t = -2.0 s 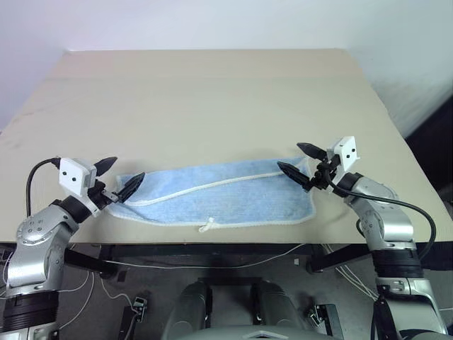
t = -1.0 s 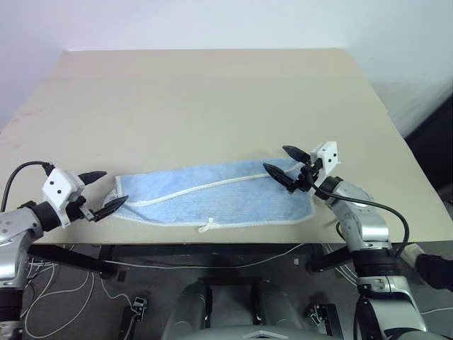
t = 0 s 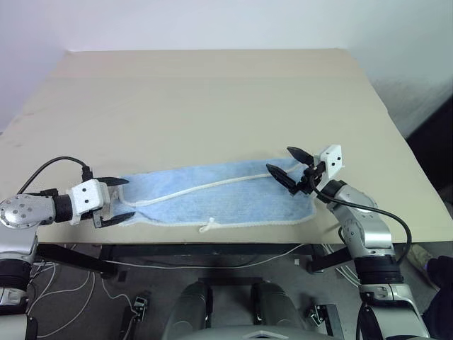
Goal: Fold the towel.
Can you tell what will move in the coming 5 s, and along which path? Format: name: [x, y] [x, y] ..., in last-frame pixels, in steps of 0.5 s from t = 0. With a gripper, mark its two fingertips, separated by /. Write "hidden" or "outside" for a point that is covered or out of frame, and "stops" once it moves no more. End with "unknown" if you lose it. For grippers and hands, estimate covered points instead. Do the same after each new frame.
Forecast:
light blue towel: [216, 195] [216, 195] [216, 195] [216, 195] [216, 195] [215, 195] [215, 194] [215, 194] [216, 194] [224, 172] [228, 159]
left gripper: [130, 181]/[136, 212] [130, 176]/[136, 208] [127, 169]/[133, 201] [120, 164]/[125, 196] [137, 180]/[134, 195] [135, 166]/[135, 171] [138, 170]/[139, 175] [140, 171]/[140, 176] [142, 173]/[143, 178] [130, 121]/[133, 125] [126, 142]/[130, 146]
right gripper: [287, 147]/[266, 164] [288, 147]/[267, 164] [288, 147]/[267, 163] [288, 147]/[267, 163] [288, 147]/[267, 162] [299, 140]/[277, 162] [303, 146]/[291, 174] [302, 142]/[294, 170] [297, 160]/[297, 164] [318, 130]/[319, 135] [332, 146]/[331, 150]

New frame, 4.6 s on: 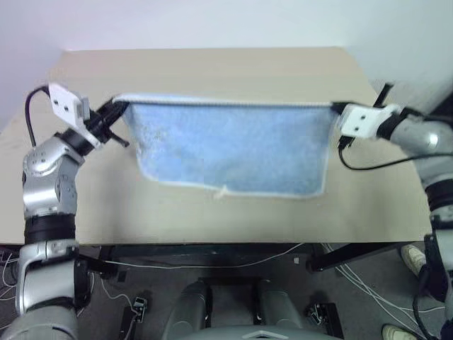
light blue towel: [228, 145] [228, 162] [228, 176] [222, 175] [219, 173] [219, 172] [218, 171] [218, 171] [217, 171] [219, 171] [226, 171]
left gripper: [126, 98]/[130, 102] [126, 153]/[130, 157] [126, 193]/[129, 197] [125, 176]/[127, 179] [122, 166]/[128, 170] [107, 154]/[124, 161] [93, 143]/[119, 153] [112, 148]/[138, 164] [166, 172]/[181, 197] [171, 182]/[187, 207] [173, 182]/[189, 206]
right gripper: [331, 103]/[331, 108] [332, 157]/[331, 161] [331, 193]/[330, 198] [322, 161]/[321, 165] [315, 147]/[313, 153] [318, 151]/[309, 164] [321, 155]/[305, 175] [314, 174]/[298, 181] [304, 181]/[294, 164] [305, 175]/[302, 168] [294, 169]/[292, 167]

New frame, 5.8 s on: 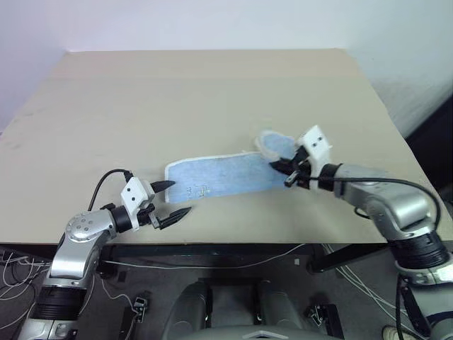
light blue towel: [240, 171] [233, 173] [231, 173] [231, 173] [230, 174] [230, 174] [239, 175] [240, 176] [223, 175] [201, 173] [217, 167]
left gripper: [176, 182]/[192, 207] [176, 184]/[193, 208] [177, 189]/[194, 201] [178, 198]/[194, 194] [177, 203]/[185, 193] [174, 207]/[179, 198] [182, 200]/[189, 188] [182, 196]/[186, 190] [152, 181]/[155, 178] [129, 157]/[131, 153] [209, 162]/[212, 163]
right gripper: [271, 162]/[269, 164] [257, 178]/[254, 180] [259, 172]/[253, 180] [260, 164]/[257, 168] [258, 154]/[256, 157] [255, 152]/[253, 154] [257, 149]/[255, 151] [259, 144]/[257, 146] [262, 144]/[260, 146] [267, 141]/[265, 143] [277, 139]/[275, 141]

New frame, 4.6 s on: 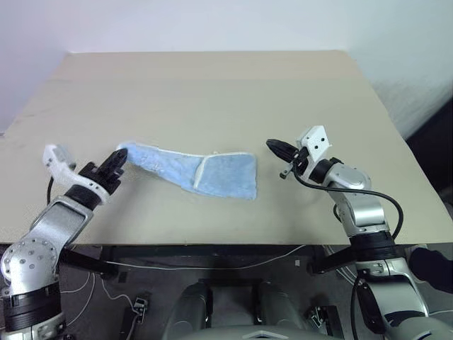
light blue towel: [197, 172] [222, 166] [222, 169] [223, 172] [223, 174] [224, 175] [224, 174] [219, 174] [216, 172] [224, 161] [355, 142]
left gripper: [125, 152]/[127, 148] [230, 164]/[233, 166] [215, 157]/[223, 160] [199, 149]/[213, 153] [210, 156]/[212, 158] [201, 166]/[204, 169] [168, 159]/[172, 162] [173, 162]/[177, 164] [174, 164]/[178, 167] [178, 167]/[182, 169] [197, 164]/[201, 167]
right gripper: [268, 140]/[266, 142] [279, 139]/[277, 141] [272, 139]/[270, 141] [266, 138]/[264, 140] [236, 158]/[234, 160] [242, 171]/[241, 171] [254, 174]/[253, 171] [243, 180]/[240, 173] [226, 178]/[222, 173] [238, 163]/[236, 159] [363, 145]/[361, 140]

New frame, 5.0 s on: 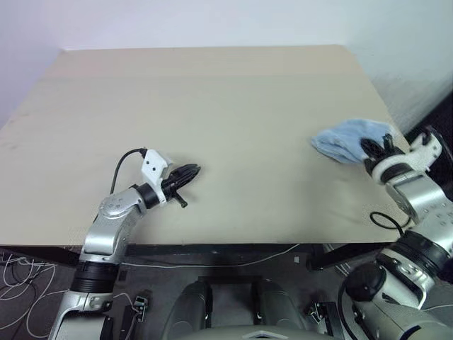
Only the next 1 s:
light blue towel: [355, 142] [360, 161] [360, 161]
left gripper: [197, 164]/[201, 167] [207, 166]/[210, 169] [208, 168]/[211, 171]
right gripper: [363, 145]/[361, 140] [369, 175]/[367, 168] [394, 168]/[396, 149]

